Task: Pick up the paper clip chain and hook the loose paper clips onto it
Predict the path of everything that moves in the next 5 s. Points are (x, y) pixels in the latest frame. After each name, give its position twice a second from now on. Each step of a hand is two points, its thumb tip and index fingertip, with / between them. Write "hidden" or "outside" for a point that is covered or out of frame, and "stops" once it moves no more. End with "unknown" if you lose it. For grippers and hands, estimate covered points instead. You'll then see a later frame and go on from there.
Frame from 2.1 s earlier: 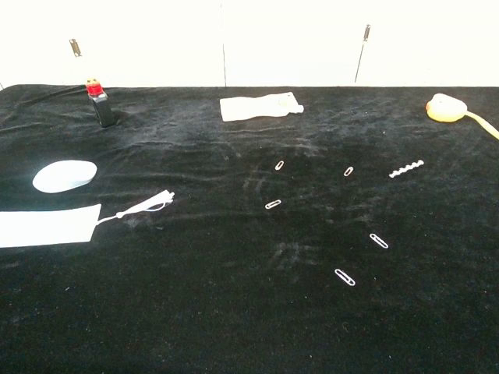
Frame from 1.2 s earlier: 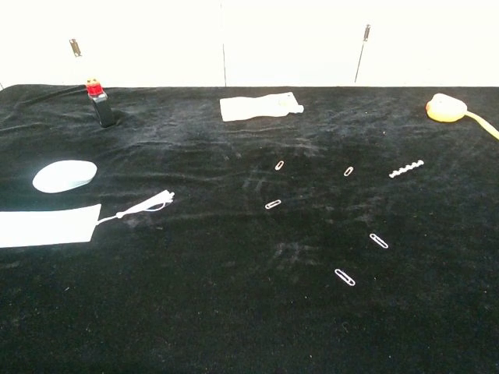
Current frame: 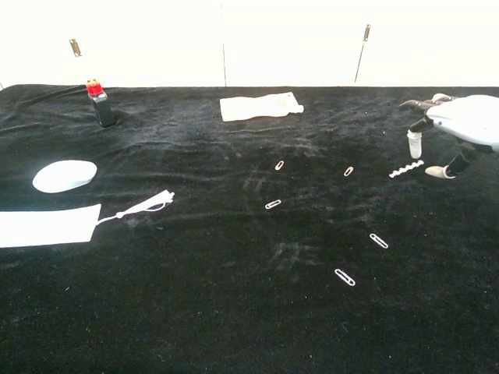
silver magnetic bead chain: (406, 169) (406, 169) (406, 169) (406, 169) (405, 170) (402, 166) (398, 158) (394, 154) (389, 152) (389, 149) (377, 150)
five-fingered robot hand: (426, 171)/(416, 157) (402, 170)/(395, 159) (395, 176)/(391, 167) (395, 179)/(391, 171) (394, 180)/(391, 172) (392, 173)/(388, 166) (391, 162)/(388, 154) (393, 154)/(389, 146) (395, 146)/(392, 137) (394, 139)/(390, 130) (385, 140)/(381, 131)

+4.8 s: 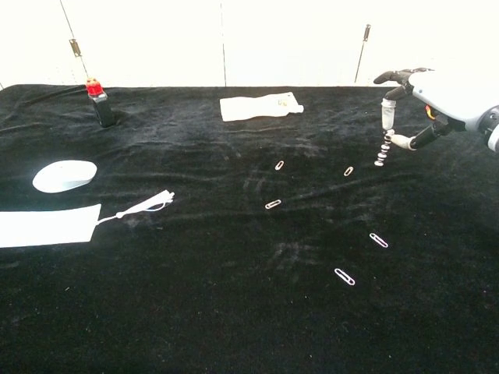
silver magnetic bead chain: (384, 148) (366, 153) (353, 155) (350, 158) (349, 169) (356, 188) (371, 200) (381, 217) (369, 223) (349, 239) (339, 257)
small paper clip: (349, 171) (349, 171) (344, 169) (342, 174) (340, 185) (349, 206) (361, 218) (369, 233) (357, 242) (337, 260) (326, 278)
large paper clip: (379, 241) (379, 241) (379, 241) (379, 241) (379, 241) (379, 241) (379, 241) (380, 238) (370, 246) (351, 264) (340, 282)
five-fingered robot hand: (391, 138)/(388, 129) (375, 143)/(371, 135) (361, 145)/(358, 137) (356, 148)/(352, 139) (356, 159)/(352, 150) (362, 178)/(356, 168) (379, 189)/(373, 179) (393, 208)/(387, 198) (380, 212)/(373, 201) (361, 227)/(353, 216) (351, 245)/(342, 235)

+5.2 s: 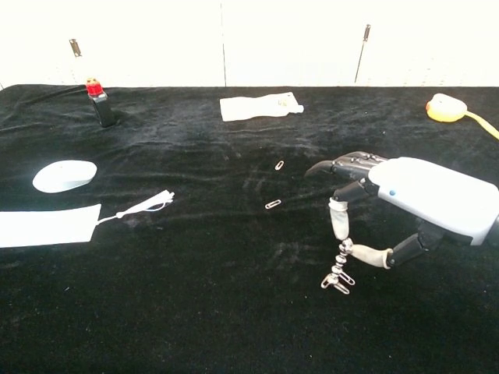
silver magnetic bead chain: (339, 261) (341, 256) (359, 230) (378, 207) (408, 193) (446, 189) (486, 192) hidden hidden hidden hidden
small paper clip: (327, 281) (328, 270) (349, 251) (367, 226) (393, 212) (425, 209) (467, 211) hidden hidden hidden hidden
large paper clip: (340, 287) (342, 277) (364, 253) (382, 230) (409, 218) (444, 217) (484, 216) hidden hidden hidden (497, 250)
large paper clip: (345, 277) (340, 278) (356, 252) (374, 229) (400, 217) (433, 215) (476, 216) hidden hidden hidden (497, 242)
five-fingered robot hand: (352, 249)/(342, 238) (352, 249)/(342, 238) (368, 221)/(360, 209) (388, 198)/(380, 186) (420, 184)/(413, 171) (460, 179)/(455, 165) (493, 179)/(492, 162) outside outside outside outside

